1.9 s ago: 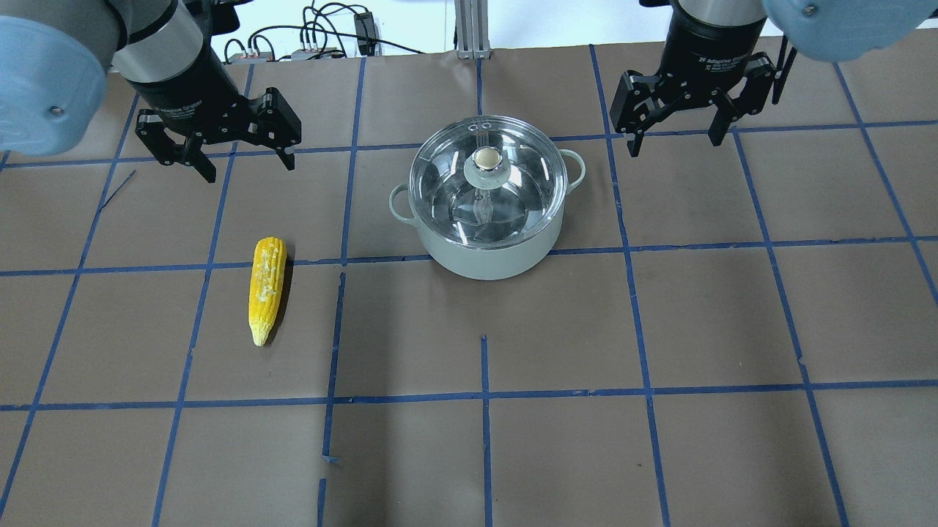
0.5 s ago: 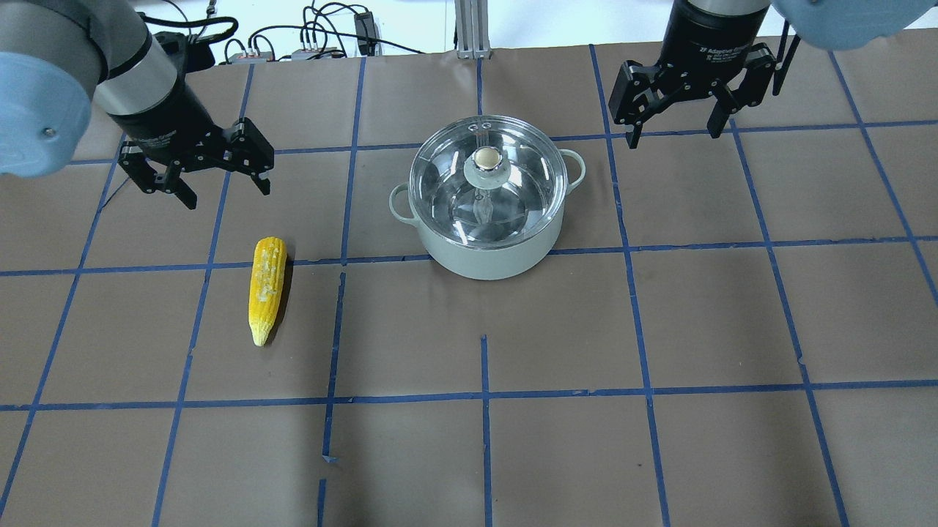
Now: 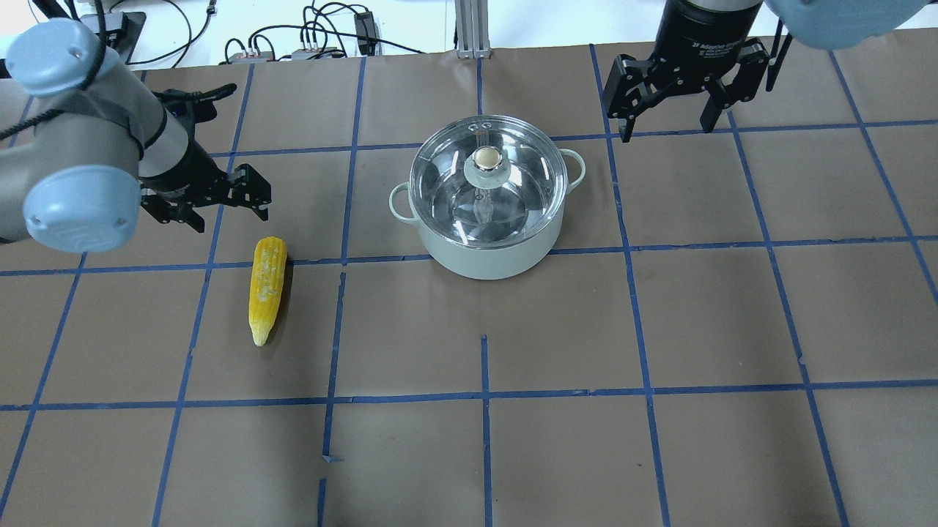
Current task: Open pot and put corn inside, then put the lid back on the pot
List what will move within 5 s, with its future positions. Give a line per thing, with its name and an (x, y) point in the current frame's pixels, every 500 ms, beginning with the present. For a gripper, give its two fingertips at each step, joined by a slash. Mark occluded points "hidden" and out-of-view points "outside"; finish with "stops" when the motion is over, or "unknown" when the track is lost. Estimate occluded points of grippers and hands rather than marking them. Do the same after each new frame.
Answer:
yellow corn cob: (267, 290) (267, 290) (267, 290) (267, 290) (267, 290) (262, 288) (254, 285) (233, 265) (224, 233) (256, 190) (321, 173)
glass pot lid: (488, 180) (488, 180) (488, 180) (488, 180) (488, 180) (488, 179) (488, 176) (532, 155) (608, 136) (713, 142) (724, 147)
robot's left gripper: (204, 227)/(263, 215) (232, 257)/(286, 252) (242, 269)/(292, 270) (232, 274)/(282, 275) (235, 277)/(284, 277) (239, 280)/(287, 280) (250, 274)/(274, 275) (227, 255)/(241, 256) (210, 215)/(227, 215) (246, 171)/(264, 170) (357, 142)/(374, 140)
robot's right gripper: (624, 140)/(698, 131) (544, 133)/(611, 125) (471, 147)/(532, 142) (457, 168)/(511, 164) (464, 164)/(511, 161) (468, 172)/(510, 170) (472, 166)/(503, 164) (488, 140)/(521, 138) (608, 113)/(642, 110) (705, 128)/(736, 124) (712, 134)/(743, 129)

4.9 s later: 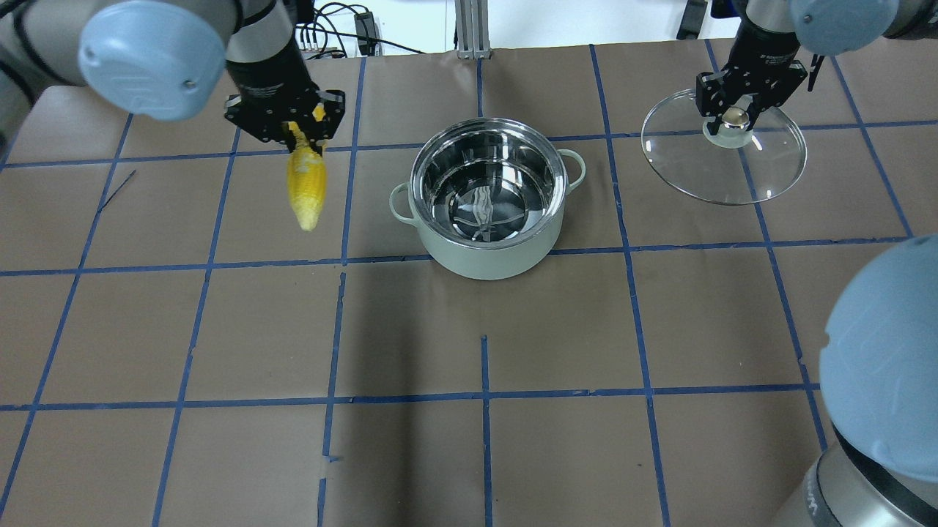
yellow corn cob: (306, 176) (423, 157) (480, 156) (483, 163) (479, 185) (479, 196) stops
glass pot lid: (724, 146) (723, 147) (723, 148) (723, 148) (724, 146) (726, 136) (688, 118) (593, 133) (517, 154) (493, 170) (490, 177)
robot's left gripper: (343, 145)/(361, 143) (430, 133)/(446, 131) (472, 139)/(487, 138) (471, 148)/(487, 147) (451, 146)/(495, 143) (432, 139)/(490, 136) (341, 131)/(403, 130) (242, 166)/(309, 159) (218, 189)/(286, 182) (212, 189)/(281, 182) (210, 187)/(279, 180)
robot's right gripper: (712, 133)/(743, 129) (711, 135)/(742, 131) (711, 136)/(742, 132) (711, 135)/(742, 131) (711, 135)/(742, 131) (715, 124)/(747, 119) (678, 103)/(713, 98) (562, 121)/(598, 116) (496, 137)/(530, 134) (476, 155)/(509, 153) (474, 163)/(507, 161)

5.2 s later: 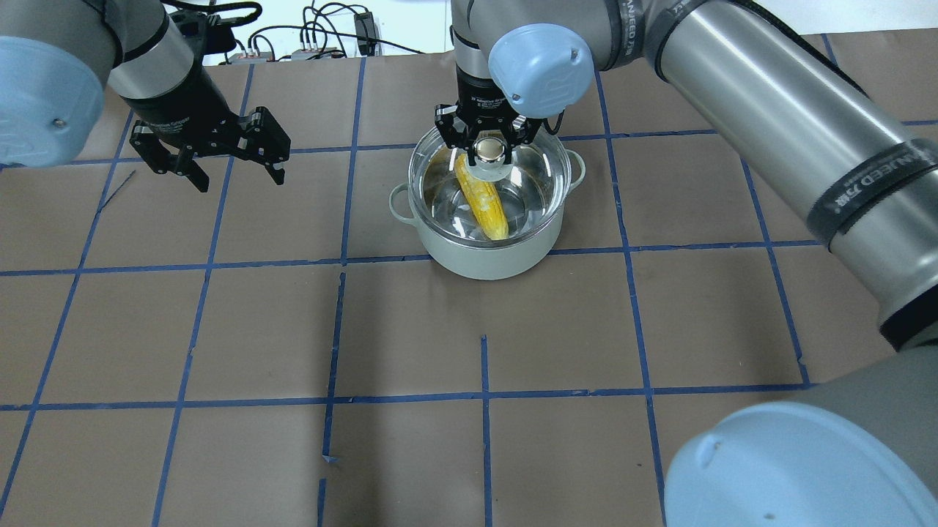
robot's left gripper: (209, 188)/(279, 181) (217, 193)/(289, 187) (232, 196)/(303, 190) (234, 197)/(304, 189) (230, 195)/(301, 187) (214, 187)/(285, 177) stops
robot's right gripper: (474, 164)/(507, 163) (474, 168)/(506, 166) (474, 169)/(506, 167) (475, 169)/(507, 167) (475, 168)/(506, 166) (474, 167)/(506, 166) (471, 164)/(507, 163) (473, 144)/(530, 141) (574, 134)/(640, 125) (665, 174)/(740, 164) (651, 160)/(727, 153)

